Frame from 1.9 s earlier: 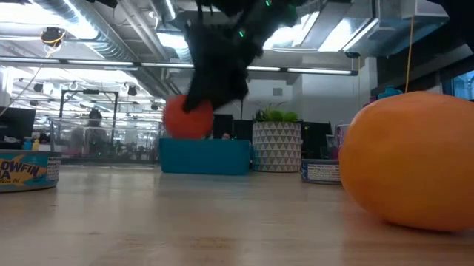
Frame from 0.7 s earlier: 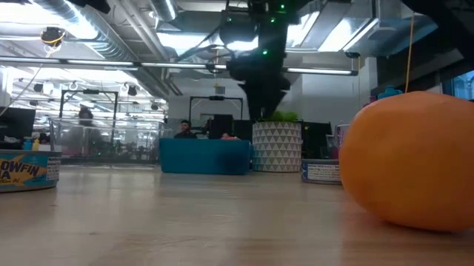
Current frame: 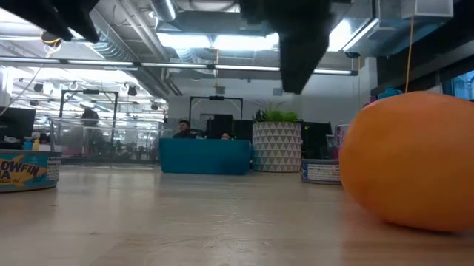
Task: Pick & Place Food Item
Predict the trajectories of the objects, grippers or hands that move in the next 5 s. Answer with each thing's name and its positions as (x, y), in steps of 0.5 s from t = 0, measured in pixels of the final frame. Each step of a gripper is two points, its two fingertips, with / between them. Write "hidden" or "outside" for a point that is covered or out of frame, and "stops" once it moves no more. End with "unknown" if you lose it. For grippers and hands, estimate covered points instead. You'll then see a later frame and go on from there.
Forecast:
orange fruit: (421, 161) (421, 161) (421, 161) (421, 161) (421, 161) (421, 161) (421, 161) (421, 161) (421, 161) (432, 162) (447, 159)
robot's left gripper: (97, 42)/(72, 39) (90, 40)/(61, 38) (84, 37)/(52, 33) (86, 37)/(56, 34) (87, 36)/(57, 33) (86, 37)/(55, 32) (82, 38)/(50, 33) (83, 38)/(52, 33) (85, 36)/(54, 31) (89, 39)/(56, 33) (87, 49)/(52, 46)
robot's right gripper: (288, 93)/(298, 94) (365, 137)/(368, 125) (365, 193)/(371, 173) (350, 156)/(357, 146) (246, 90)/(261, 88) (208, 81)/(226, 87) (235, 103)/(251, 107) (293, 102)/(303, 99) (356, 74)/(362, 91) (389, 36)/(389, 91) outside/(440, 172)

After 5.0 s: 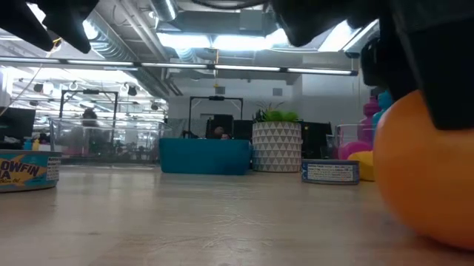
orange fruit: (458, 164) (304, 81) (213, 4) (205, 0) (207, 0) (210, 0) (210, 1) (210, 1) (208, 5) hidden hidden
robot's left gripper: (87, 49)/(52, 46) (108, 34)/(81, 33) (157, 8)/(145, 1) (191, 7)/outside (194, 5)/outside (194, 13)/outside outside outside outside (201, 13)/(196, 6) (198, 71)/(204, 74)
robot's right gripper: outside/(440, 170) (279, 55)/(292, 82) outside outside outside outside outside outside outside outside outside

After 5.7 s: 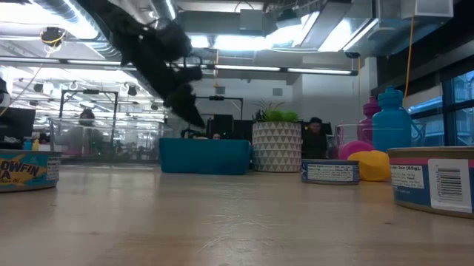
yellow toy food: (371, 166) (371, 166) (371, 166) (371, 166) (371, 166) (372, 164) (339, 138) (259, 34) hidden hidden hidden
robot's left gripper: (198, 125)/(204, 127) (190, 26)/(183, 6) (147, 12)/outside (144, 21)/(127, 2) (144, 22)/(127, 5) (144, 22)/(127, 5) (144, 23)/(127, 5) (165, 32)/(152, 6) outside outside outside
robot's right gripper: outside (329, 115)/(337, 99) (365, 145)/(370, 123) (374, 125)/(376, 119) (374, 152)/(378, 142) (376, 171)/(380, 162) (347, 149)/(351, 146) (253, 32)/(259, 42) outside outside outside

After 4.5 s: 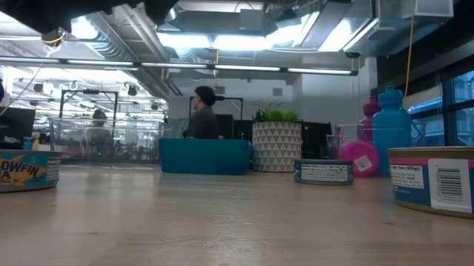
yellow toy food: hidden hidden hidden hidden hidden (202, 28) (207, 86) (212, 143) hidden hidden hidden
robot's left gripper: outside outside outside outside outside (205, 25)/(207, 17) (201, 91)/(206, 87) (214, 130)/(221, 126) (222, 63)/(213, 42) (181, 31)/(167, 10) (179, 35)/(164, 17)
robot's right gripper: outside outside outside outside outside outside/(243, 26) outside/(242, 20) outside/(246, 20) (303, 82)/(309, 91) (423, 130)/(425, 127) outside

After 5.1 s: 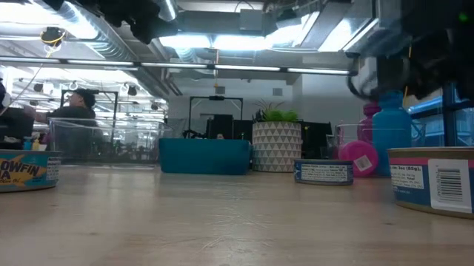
dark red fruit: hidden hidden hidden (407, 166) (406, 164) (370, 146) (309, 89) (263, 15) (256, 1) stops
small blue tuna can: (324, 172) (324, 172) (324, 172) (324, 172) (324, 172) (312, 172) (303, 171) stops
robot's left gripper: (179, 35)/(164, 17) (181, 31)/(166, 12) (181, 33)/(169, 16) (180, 35)/(167, 18) (180, 36)/(168, 19) (181, 37)/(169, 21) (183, 54)/(178, 40) (183, 21)/outside (229, 9)/outside outside outside
robot's right gripper: outside outside (439, 153)/(439, 151) (422, 154)/(419, 152) (419, 164)/(411, 162) (380, 158)/(378, 158) (314, 85)/(316, 93) outside/(263, 3) outside stops

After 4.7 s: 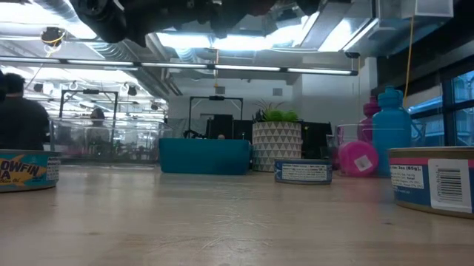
dark red fruit: (256, 1) (256, 1) (257, 3) (235, 47) (210, 108) (212, 148) hidden hidden hidden hidden hidden
robot's left gripper: (262, 1)/outside outside outside (251, 30)/(253, 17) (210, 109)/(217, 103) (213, 142)/(219, 137) (227, 63)/(227, 47) (178, 3)/outside (181, 40)/(170, 27) (181, 38)/(172, 22) (181, 38)/(173, 22)
robot's right gripper: outside outside outside (287, 2)/(289, 33) (291, 33)/(293, 54) (292, 37)/(294, 57) (305, 67)/(309, 75) outside outside outside outside

